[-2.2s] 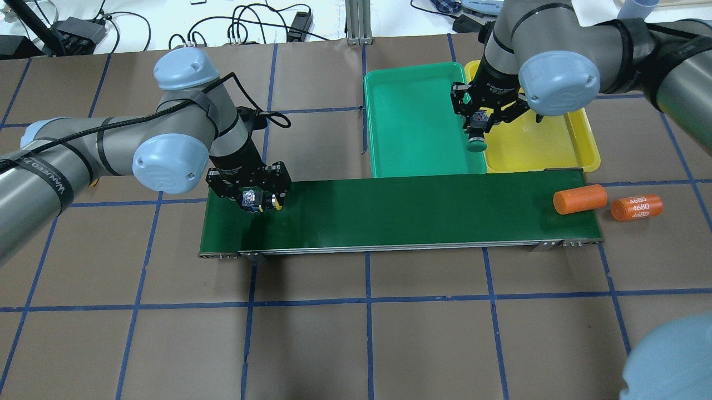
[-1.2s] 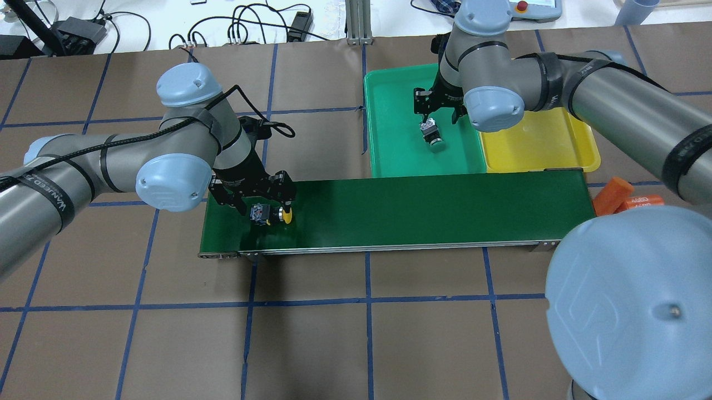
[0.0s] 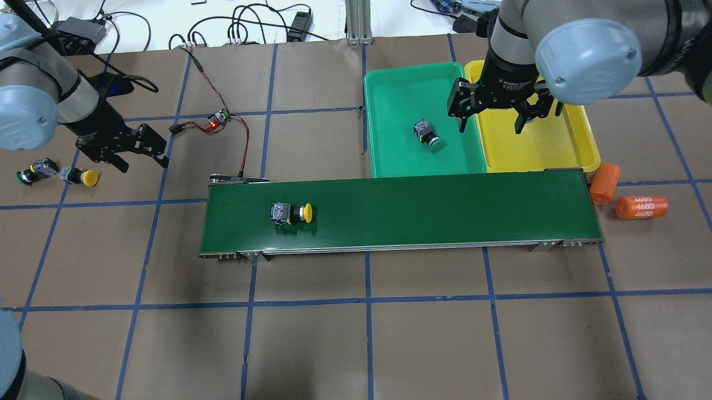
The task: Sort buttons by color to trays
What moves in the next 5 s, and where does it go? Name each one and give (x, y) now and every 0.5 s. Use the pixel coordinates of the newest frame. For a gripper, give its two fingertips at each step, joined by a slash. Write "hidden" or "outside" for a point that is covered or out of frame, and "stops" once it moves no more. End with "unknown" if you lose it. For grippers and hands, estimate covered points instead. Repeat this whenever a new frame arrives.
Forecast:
yellow push button: (291, 213) (306, 212) (316, 212) (325, 211) (334, 211) (342, 211) (351, 211) (363, 210) (373, 210) (381, 210) (391, 209)
yellow push button: (79, 176) (79, 176) (79, 176) (79, 176) (79, 176) (79, 176) (91, 175) (121, 176) (189, 194) (230, 207) (245, 208)
robot's left gripper: (108, 161)/(143, 158) (81, 158)/(112, 157) (74, 165)/(103, 164) (63, 167)/(94, 168) (60, 173)/(90, 173) (65, 176)/(95, 176) (73, 176)/(97, 177) (109, 180)/(136, 177) (176, 197)/(208, 190) (217, 213)/(249, 206) (232, 212)/(264, 206)
robot's right gripper: (466, 128)/(518, 130) (468, 127)/(521, 128) (468, 129)/(521, 130) (468, 133)/(520, 133) (469, 136)/(521, 139) (469, 131)/(517, 149) (462, 133)/(501, 162) (432, 149)/(459, 184) (418, 166)/(439, 202) (400, 176)/(417, 213) (398, 186)/(413, 223)

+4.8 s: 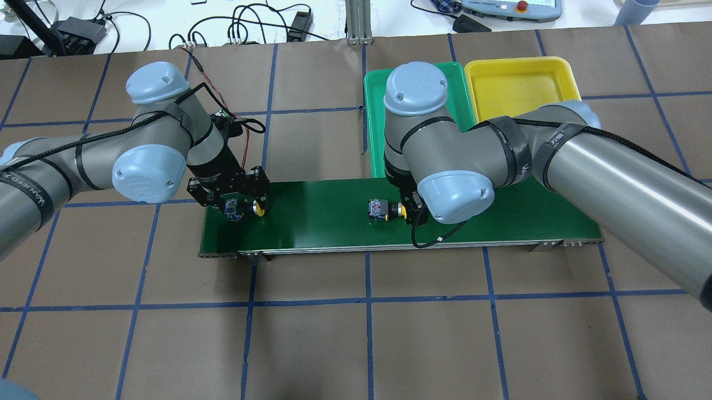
yellow push button: (388, 209) (396, 209) (405, 208) (416, 202) (455, 174) (525, 131) (560, 110) (547, 113) (534, 123) stops
yellow push button: (244, 208) (249, 209) (257, 208) (266, 208) (275, 207) (285, 207) (294, 207) (302, 206) (310, 206) (320, 205) (330, 205)
green push button: hidden hidden hidden hidden (38, 171) (38, 171) (38, 171) (38, 171) (38, 171) (59, 171) (87, 170)
robot's left gripper: (230, 212)/(262, 206) (228, 208)/(264, 202) (212, 197)/(253, 190) (169, 185)/(208, 177) (61, 169)/(100, 163) (17, 166)/(54, 165) (12, 150)/(44, 158) (19, 156)/(43, 170) (24, 164)/(44, 179) (42, 175)/(49, 181) (70, 161)/(79, 166)
robot's right gripper: (398, 183)/(413, 220) (398, 191)/(413, 227) (400, 194)/(414, 227) (409, 195)/(418, 212) (437, 170)/(448, 185) (518, 124)/(536, 135) (555, 105)/(575, 112) (541, 110)/(560, 114) (539, 108)/(571, 110) (551, 102)/(601, 105) (541, 133)/(596, 144)

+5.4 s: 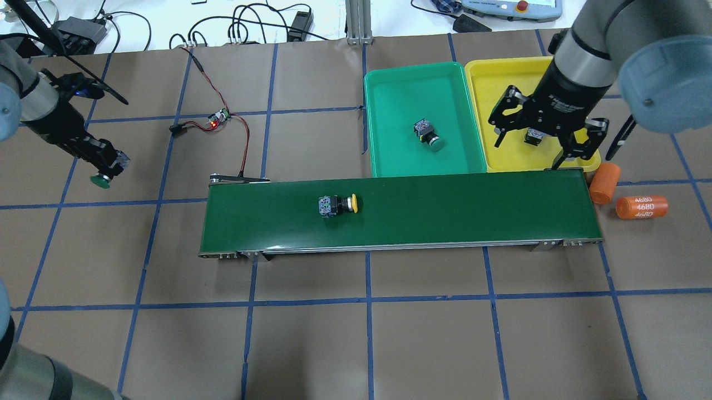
yellow push button: (338, 204) (347, 204) (358, 204) (368, 204) (378, 203) (387, 203) (398, 203) (408, 203) (416, 200) (419, 168) (457, 139)
green push button: (109, 170) (180, 182) (209, 195) (234, 207) (256, 218) (265, 217) (275, 217) (287, 216) (295, 216) (305, 215) (316, 214)
robot's left gripper: (117, 172)/(129, 175) (189, 184)/(202, 184) (229, 199)/(243, 198) (240, 215)/(254, 214) (231, 204)/(264, 202) (218, 182)/(261, 179) (209, 166)/(256, 163) (198, 135)/(252, 131) (187, 123)/(244, 118) (173, 118)/(231, 113) (170, 119)/(228, 114)
robot's right gripper: (494, 146)/(545, 168) (476, 148)/(522, 177) (471, 142)/(511, 172) (458, 160)/(492, 193) (425, 160)/(451, 194) (397, 159)/(418, 194) (390, 174)/(409, 208) (397, 184)/(415, 217) (415, 193)/(423, 207) (416, 161)/(426, 176) (477, 122)/(492, 132)

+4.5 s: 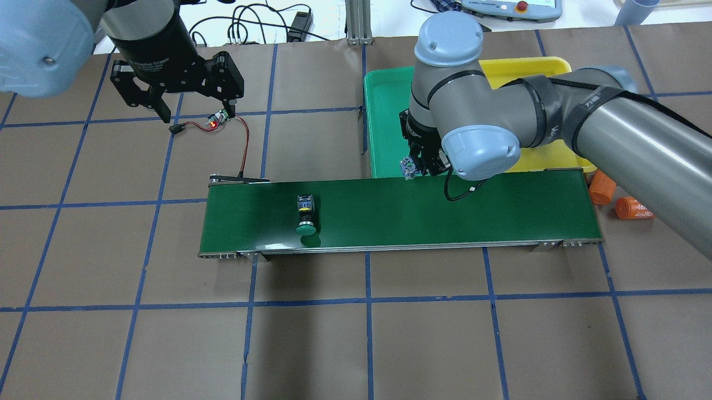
yellow push button: (419, 164) (460, 137) (496, 116) (507, 112) (512, 112) (512, 112) (512, 112) hidden hidden hidden hidden
green push button: (306, 214) (317, 214) (327, 213) (338, 213) (348, 213) (359, 212) (367, 212) (378, 212) (387, 211) (399, 211) (409, 210)
robot's right gripper: (418, 157)/(428, 172) (483, 119)/(499, 129) (495, 106)/(511, 112) (512, 104)/(530, 108) (520, 87)/(562, 97) (538, 90)/(590, 100) (512, 119)/(567, 127) (494, 142)/(547, 147) (462, 157)/(511, 157) (420, 171)/(464, 168) (400, 180)/(442, 177)

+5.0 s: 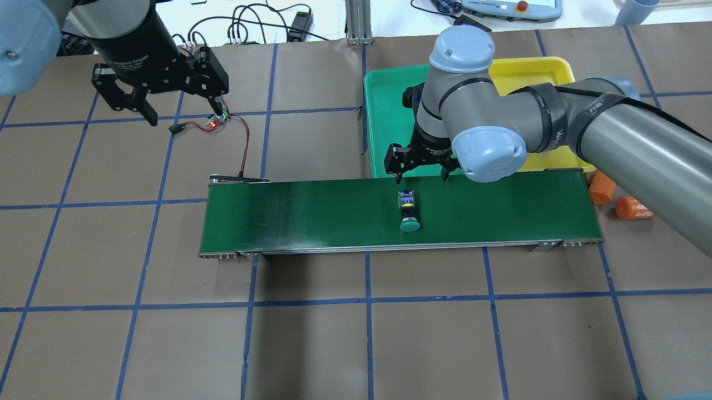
green push button: (408, 210) (418, 210) (425, 210) (436, 190) (450, 151) (464, 113) (457, 118) (450, 122) stops
robot's left gripper: (159, 121)/(217, 112) (159, 124)/(217, 114) (159, 125)/(217, 116) (152, 120)/(210, 110) stops
robot's right gripper: (401, 179)/(443, 177) (397, 193)/(438, 190) (414, 208)/(429, 207) (420, 193)/(436, 193) (433, 140)/(448, 138) (456, 109)/(471, 106) (448, 108)/(462, 106) (444, 104)/(481, 98) (457, 110)/(502, 106) (474, 121)/(528, 117) (481, 146)/(541, 142)

